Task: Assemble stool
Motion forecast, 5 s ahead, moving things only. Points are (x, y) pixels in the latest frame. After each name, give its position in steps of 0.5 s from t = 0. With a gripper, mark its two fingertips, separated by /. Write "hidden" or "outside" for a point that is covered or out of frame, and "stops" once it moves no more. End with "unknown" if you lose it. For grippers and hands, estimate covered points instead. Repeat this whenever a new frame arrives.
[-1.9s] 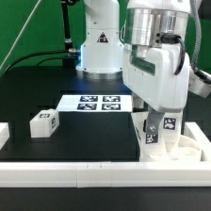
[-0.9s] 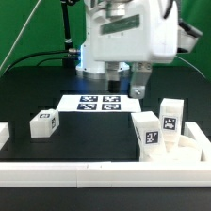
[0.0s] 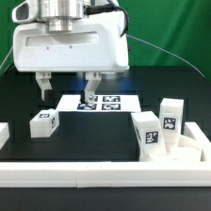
white stool leg: (45, 123) (45, 123) (45, 123) (45, 123) (45, 123) (45, 123) (44, 123) (43, 121) (41, 110) (47, 90) (68, 70)
gripper: (49, 100)/(83, 103) (20, 117)/(58, 117) (22, 117)/(60, 115) (19, 118)/(55, 117) (21, 117)/(54, 117) (25, 125)/(57, 126) (31, 126)/(49, 126) (32, 126)/(48, 126) (35, 93)/(52, 94) (30, 97)/(49, 99) (62, 56)/(83, 57)

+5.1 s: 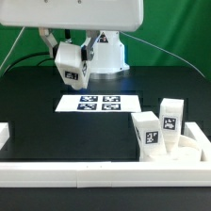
white stool leg: (73, 66) (109, 61) (146, 61) (176, 76) (196, 92) (192, 106) (191, 107) (182, 116) (187, 123) (190, 127) (191, 133)
gripper: (61, 58)/(82, 59) (103, 43)/(127, 43) (131, 45)/(156, 43) (177, 69)/(203, 65) (184, 69)/(209, 65) (177, 90)/(201, 86) (177, 91)/(201, 87) (167, 100)/(189, 97) (174, 108)/(195, 105) (179, 112)/(201, 109) (178, 118)/(200, 115)

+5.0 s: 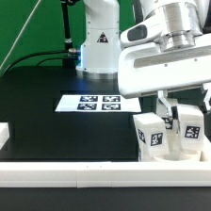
white stool leg: (191, 133) (188, 132) (183, 132) (182, 132) (180, 132) (180, 132) (180, 132) (180, 132) (180, 132) (182, 132) (186, 132)
gripper: (178, 118)/(200, 115) (175, 118)/(200, 114) (166, 119)/(209, 113) (165, 119)/(208, 113) (163, 104)/(206, 98) (157, 105)/(199, 100) (162, 108)/(199, 99) (172, 110)/(191, 97) (177, 123)/(181, 107) (177, 125)/(182, 114) (179, 123)/(194, 118)

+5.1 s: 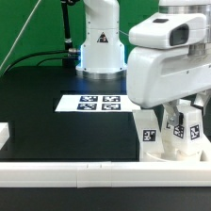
white stool leg: (187, 132) (187, 132) (186, 133) (186, 133) (189, 135) (193, 136) stops
gripper: (178, 123)/(195, 118) (176, 122)/(198, 121) (175, 121)/(197, 123) (183, 120)/(194, 127) (186, 118)/(196, 128) (181, 112)/outside (180, 105)/outside (182, 114)/outside (189, 116)/outside (198, 118)/(209, 104) (201, 135)/(196, 119)

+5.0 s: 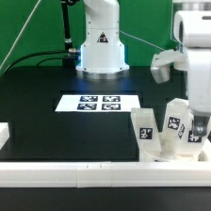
white stool leg: (193, 136) (191, 137) (189, 138) (189, 138) (186, 139) (182, 138) (180, 137) (180, 136) stops
gripper: (201, 135)/(196, 119) (200, 136)/(198, 125) (191, 134)/(199, 127) (182, 138)/(202, 133) (178, 137)/(202, 135) (170, 133)/(191, 137) (170, 131)/(186, 137) (181, 129)/(181, 137) (182, 127)/(180, 138) (177, 105)/(201, 114) (170, 107)/(207, 110)

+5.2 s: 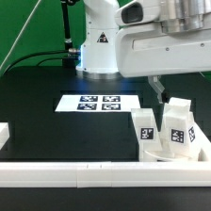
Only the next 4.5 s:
white stool leg: (180, 135) (180, 135) (180, 135) (180, 135) (181, 135) (184, 135) (188, 136) (191, 136) (192, 137) (193, 139)
gripper: (170, 103)/outside (166, 112)/(209, 104) (180, 126)/(200, 113) (177, 133)/(196, 119) (177, 136)/(194, 127) (177, 134)/(195, 131) (179, 133)/(201, 134) (181, 131)/(200, 136) (184, 129)/(192, 137) (192, 132)/(189, 140)

